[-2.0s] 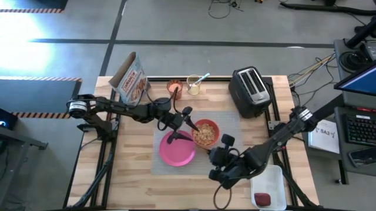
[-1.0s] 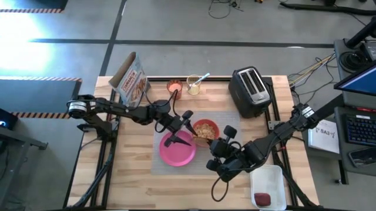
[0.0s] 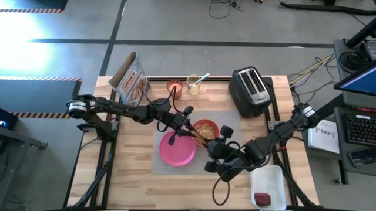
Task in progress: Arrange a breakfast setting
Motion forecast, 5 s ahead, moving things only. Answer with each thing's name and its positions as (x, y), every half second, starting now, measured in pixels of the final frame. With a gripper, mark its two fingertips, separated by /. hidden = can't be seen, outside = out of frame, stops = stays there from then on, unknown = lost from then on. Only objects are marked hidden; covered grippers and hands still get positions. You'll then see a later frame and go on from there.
slice of bread: (199, 138) (190, 145) (177, 145) (174, 141) (173, 150) stops
robot's left gripper: (199, 134)/(198, 136) (195, 138)/(194, 139) (175, 143)/(175, 143) (176, 136)/(176, 139) (177, 142)/(175, 148) (183, 134)/(181, 140) (198, 136)/(196, 144) (203, 131)/(201, 140) (206, 132)/(203, 140) stops
robot's right gripper: (203, 142)/(204, 140) (212, 141)/(216, 134) (215, 139)/(219, 132) (215, 140)/(219, 133) (215, 141)/(219, 134) (221, 147)/(225, 141) (248, 168)/(255, 164) (257, 189)/(266, 185) (258, 195)/(268, 190) (261, 201)/(271, 196) (260, 202)/(269, 196)

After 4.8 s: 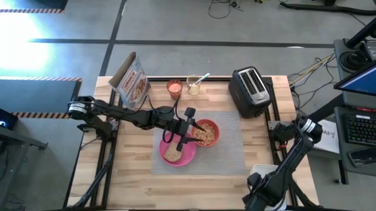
robot's right gripper: (260, 202)/(270, 197) (261, 204)/(269, 197) (263, 200)/(270, 192) (263, 198)/(269, 190) (265, 193)/(267, 190) (264, 194)/(268, 189) (264, 194)/(268, 187) (264, 196)/(268, 188) (274, 203)/(280, 196) (275, 204)/(281, 197) (278, 204)/(286, 198)

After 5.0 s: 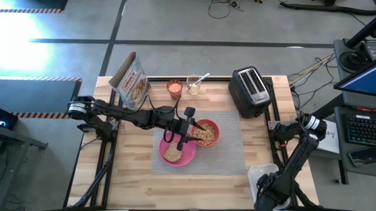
robot's left gripper: (206, 131)/(204, 139) (206, 131)/(204, 139) (206, 130)/(204, 138) (206, 130)/(204, 138) (206, 130)/(204, 138) (206, 130)/(204, 138) (205, 121)/(205, 129) (205, 121)/(205, 129) (206, 122)/(206, 130) (207, 124)/(207, 132) (206, 127)/(206, 134)
robot's right gripper: (278, 204)/(286, 198) (280, 206)/(289, 201) (279, 204)/(288, 200) (275, 205)/(283, 200) (273, 206)/(281, 200) (275, 202)/(283, 197) (273, 199)/(280, 193) (267, 195)/(273, 188) (256, 194)/(261, 187) (251, 193)/(256, 186) (249, 192)/(254, 184)

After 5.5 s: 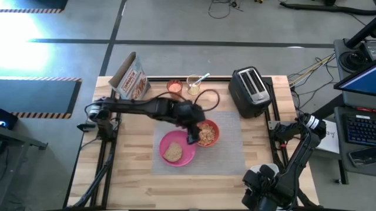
robot's left gripper: (198, 122)/(200, 130) (203, 92)/(206, 100) (162, 98)/(165, 103) (151, 103)/(155, 108) (155, 100)/(159, 105) (157, 98)/(160, 103) (151, 98)/(154, 103) (150, 98)/(154, 102) (151, 98)/(155, 103) (156, 98)/(159, 103) (170, 96)/(174, 101)
robot's right gripper: (247, 190)/(251, 182) (244, 189)/(249, 181) (244, 188)/(249, 180) (244, 188)/(249, 180) (253, 193)/(258, 186) (253, 193)/(259, 186) (261, 196)/(268, 190) (277, 203)/(284, 197) (270, 203)/(278, 195) (270, 201)/(278, 192) (274, 200)/(283, 190)

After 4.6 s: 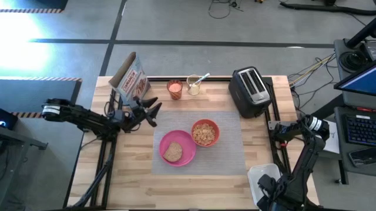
robot's left gripper: (158, 98)/(161, 103) (175, 95)/(179, 100) (165, 91)/(167, 96) (143, 91)/(146, 95) (142, 93)/(145, 97) (134, 91)/(137, 95) (134, 91)/(137, 95) (137, 92)/(140, 96) (141, 94)/(144, 98) (144, 95)/(147, 100) (146, 97)/(150, 101)
robot's right gripper: (270, 201)/(279, 192) (274, 200)/(282, 190) (271, 198)/(280, 188) (271, 198)/(279, 188) (271, 197)/(279, 188) (271, 197)/(279, 188) (271, 198)/(279, 188) (277, 205)/(288, 196) (275, 205)/(286, 194) (275, 204)/(285, 193) (275, 203)/(282, 191)

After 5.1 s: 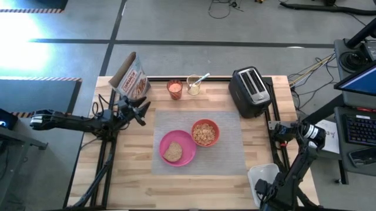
dark red food piece: hidden hidden hidden (232, 171) hidden hidden hidden hidden hidden (211, 157) (211, 157)
robot's right gripper: (275, 203)/(281, 192) (279, 209)/(283, 198) (271, 210)/(276, 199) (225, 171)/(231, 162) (216, 162)/(222, 154) (205, 158)/(212, 151) (202, 155)/(209, 147) (204, 158)/(210, 149) (206, 164)/(212, 153) (203, 159)/(208, 147) (196, 155)/(200, 142)

